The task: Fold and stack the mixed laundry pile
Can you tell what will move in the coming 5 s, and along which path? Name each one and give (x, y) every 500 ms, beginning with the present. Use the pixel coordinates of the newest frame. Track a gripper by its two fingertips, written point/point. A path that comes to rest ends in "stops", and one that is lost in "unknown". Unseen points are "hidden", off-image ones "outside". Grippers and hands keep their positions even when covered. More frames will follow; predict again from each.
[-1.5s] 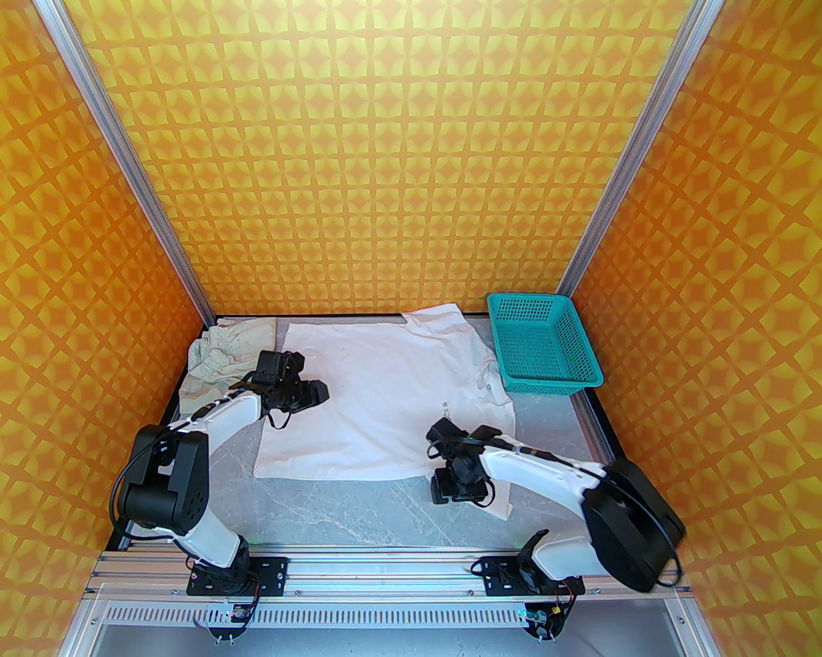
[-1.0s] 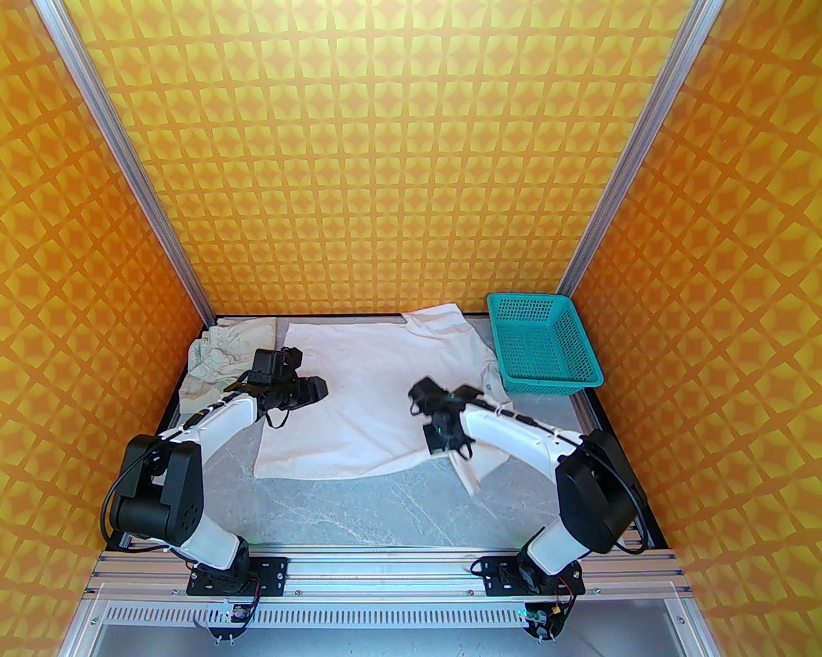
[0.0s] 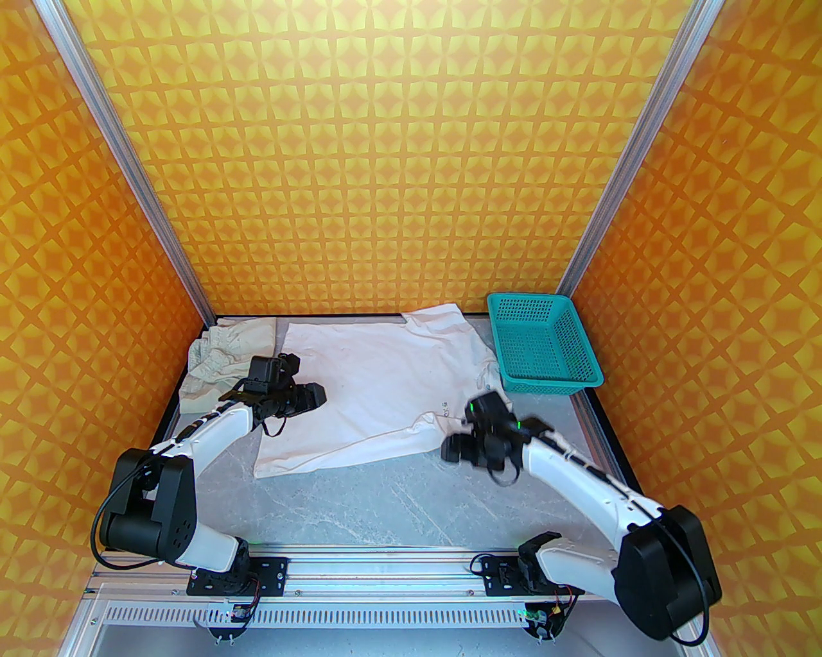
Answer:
white t-shirt: (383, 390) (383, 390) (383, 390) (384, 393) (388, 401) (389, 405) (388, 408) (388, 410) (389, 416) (392, 423) (392, 424)
left gripper: (324, 399)/(324, 394) (323, 400)/(323, 395) (323, 400)/(323, 395) (321, 406)/(321, 400) (320, 410)/(320, 405) (313, 412)/(313, 407) (304, 414)/(304, 409) (296, 417)/(296, 412) (292, 422)/(292, 416) (284, 449)/(284, 444) (286, 458)/(285, 453)
right gripper: (444, 458)/(443, 448) (447, 452)/(447, 442) (449, 445)/(450, 436) (466, 468)/(466, 462) (482, 502)/(476, 491) (469, 510)/(463, 500) (449, 512)/(445, 504) (429, 514)/(426, 507) (432, 524)/(430, 517) (444, 532)/(442, 526) (419, 488)/(416, 481)

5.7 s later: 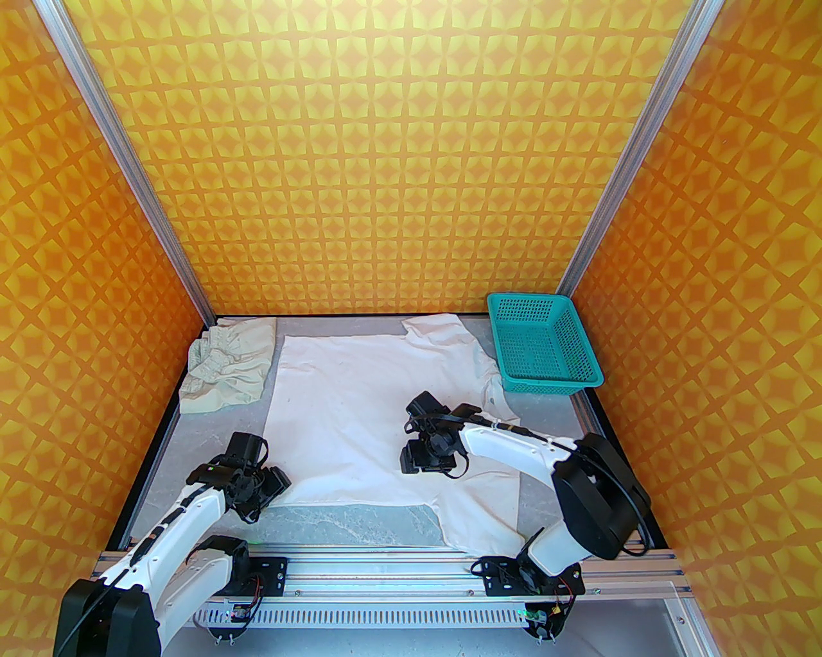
white t-shirt: (392, 425) (392, 425) (392, 425) (388, 420) (384, 406) stops
left gripper: (286, 488)/(286, 483) (288, 421)/(286, 416) (313, 371)/(313, 367) (316, 345)/(316, 341) (311, 335)/(311, 332) (290, 370)/(289, 366) (261, 428)/(261, 421) (257, 446)/(261, 436) (253, 464)/(262, 450) (253, 466)/(257, 461) (258, 453)/(261, 449)
right gripper: (405, 471)/(402, 464) (423, 418)/(420, 412) (447, 375)/(444, 371) (439, 363)/(437, 359) (437, 352)/(435, 347) (449, 380)/(447, 374) (464, 425)/(461, 418) (468, 441)/(462, 432) (471, 457)/(464, 447) (491, 471)/(475, 458) (503, 507)/(483, 486)

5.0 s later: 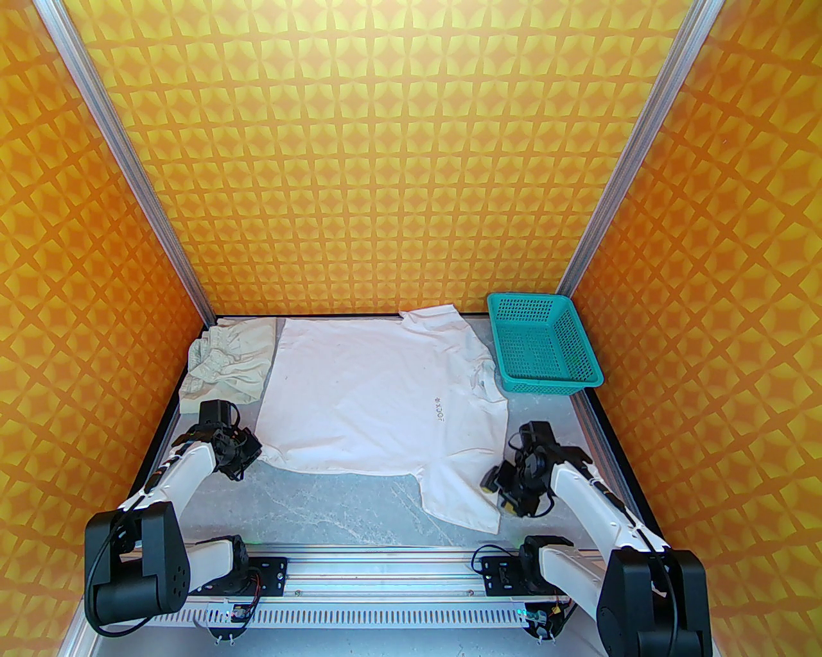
white t-shirt: (385, 404) (385, 404) (385, 403) (384, 391) (381, 386) (380, 381) stops
left gripper: (258, 453)/(261, 449) (259, 450)/(262, 447) (259, 448)/(261, 444) (256, 426)/(257, 422) (258, 420)/(260, 416) (261, 413)/(262, 409) (260, 408)/(264, 401) (256, 404)/(266, 392) (271, 421)/(279, 414) (271, 428)/(278, 422) (267, 428)/(274, 421)
right gripper: (503, 507)/(483, 486) (503, 518)/(482, 495) (492, 502)/(485, 494) (487, 449)/(484, 444) (486, 418)/(483, 414) (483, 396)/(481, 392) (482, 388)/(476, 382) (484, 384)/(472, 375) (479, 412)/(468, 404) (485, 431)/(477, 424) (495, 437)/(487, 430)

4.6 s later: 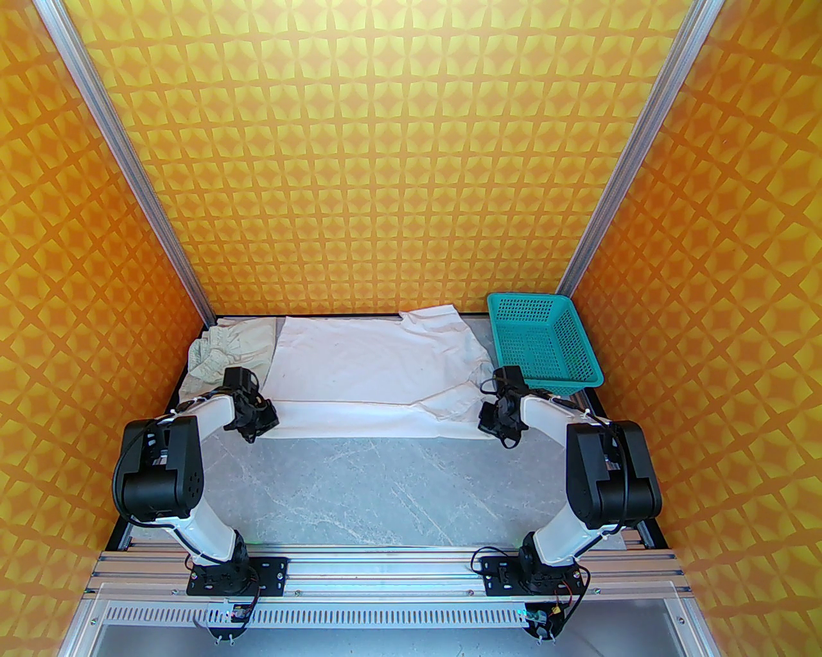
white t-shirt: (379, 379) (379, 379) (379, 379) (378, 384) (380, 413) (381, 431) stops
left gripper: (270, 429)/(277, 422) (266, 427)/(274, 421) (294, 393)/(301, 386) (304, 406)/(311, 400) (300, 439)/(306, 433) (297, 456)/(304, 449) stops
right gripper: (487, 434)/(479, 427) (497, 438)/(489, 431) (452, 412)/(446, 407) (435, 418)/(428, 412) (453, 451)/(445, 444) (467, 484)/(451, 471) (462, 484)/(445, 469) (453, 473)/(443, 464) (441, 452)/(433, 446) (434, 439)/(428, 433) (438, 435)/(430, 428)

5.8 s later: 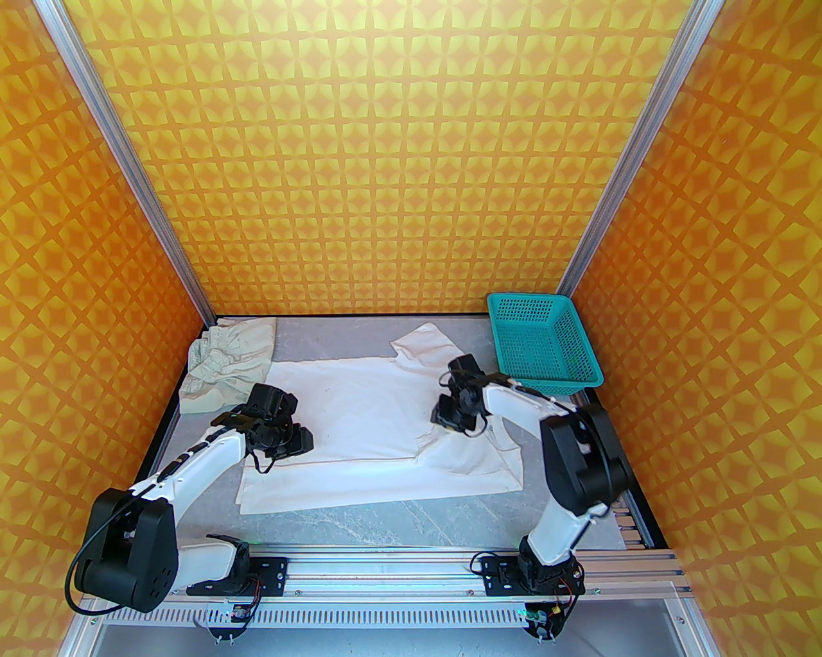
white t-shirt: (381, 431) (381, 431) (380, 436) (379, 445) (379, 456) (379, 467) (379, 472) stops
left gripper: (304, 453)/(312, 448) (312, 443)/(320, 438) (319, 446)/(326, 440) (321, 453)/(329, 448) (324, 456)/(332, 451) (326, 458)/(334, 453) (329, 446)/(336, 441) (306, 409)/(314, 403) (282, 385)/(294, 377) (270, 383)/(283, 374) (267, 387)/(280, 380)
right gripper: (443, 429)/(433, 420) (453, 432)/(442, 424) (460, 456)/(452, 449) (460, 472)/(452, 466) (460, 481)/(453, 474) (461, 489)/(453, 483) (458, 472)/(450, 465) (447, 422)/(438, 415) (437, 395)/(428, 388) (437, 389)/(426, 382) (439, 386)/(428, 379)

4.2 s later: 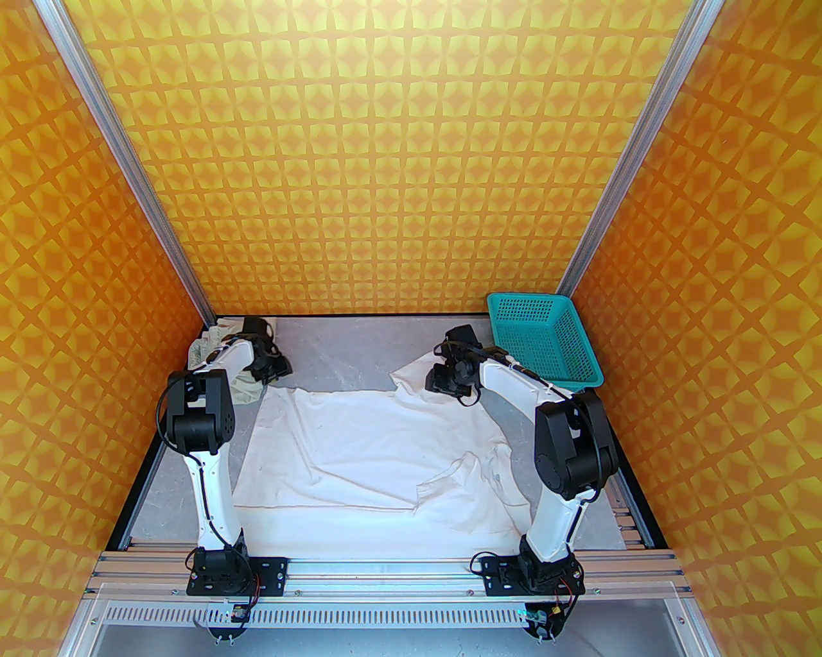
left gripper: (276, 382)/(290, 372) (266, 384)/(277, 375) (269, 387)/(278, 381) (272, 386)/(276, 384) (272, 386)/(276, 384) (272, 385)/(276, 382) (269, 386)/(273, 383) (264, 390)/(268, 387) (258, 396)/(262, 392) (249, 407)/(253, 403) (249, 415)/(252, 411)
right gripper: (435, 394)/(426, 386) (438, 386)/(426, 379) (443, 382)/(431, 375) (447, 373)/(434, 366) (444, 367)/(435, 361) (445, 364)/(441, 359) (458, 362)/(455, 359) (472, 366)/(470, 362) (481, 377)/(478, 373) (484, 399)/(482, 395) (490, 417)/(487, 413)

